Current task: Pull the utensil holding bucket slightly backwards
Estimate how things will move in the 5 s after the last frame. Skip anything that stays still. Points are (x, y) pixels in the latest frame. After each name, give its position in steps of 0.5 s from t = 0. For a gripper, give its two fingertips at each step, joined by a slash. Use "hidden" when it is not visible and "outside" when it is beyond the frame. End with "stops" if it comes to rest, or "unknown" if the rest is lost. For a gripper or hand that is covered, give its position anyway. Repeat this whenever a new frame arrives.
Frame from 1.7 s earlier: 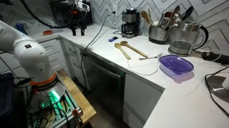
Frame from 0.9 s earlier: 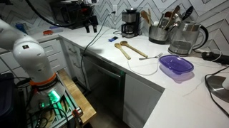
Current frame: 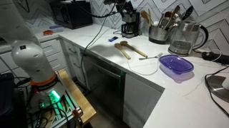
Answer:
gripper: (132, 17)/(124, 18) (139, 17)/(131, 17) (140, 16)/(132, 16) (148, 17)/(141, 16) (151, 23)/(146, 20) (151, 26)/(149, 21) (150, 30)/(153, 24) (150, 30)/(154, 25) (149, 31)/(154, 25) (149, 32)/(154, 27) (149, 34)/(155, 28)

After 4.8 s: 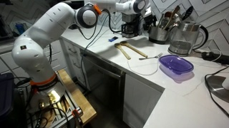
metal utensil bucket: (159, 34) (158, 34) (155, 35) (154, 36) (153, 37) (151, 37) (150, 37) (150, 37) (147, 37) (144, 38) (143, 40)
gripper: (149, 33)/(155, 27) (150, 33)/(155, 29) (150, 33)/(152, 32) (148, 34)/(149, 33) (146, 34)/(147, 34) (145, 34)/(146, 33) (146, 33)/(146, 33) (146, 34)/(146, 33) (142, 34)/(142, 34) (137, 35)/(138, 35) (134, 37)/(135, 37)

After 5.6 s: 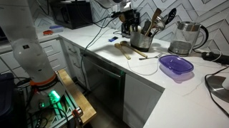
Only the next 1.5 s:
gripper: (130, 35)/(136, 32) (130, 28)/(138, 22) (131, 17)/(136, 11) (135, 12)/(136, 6)

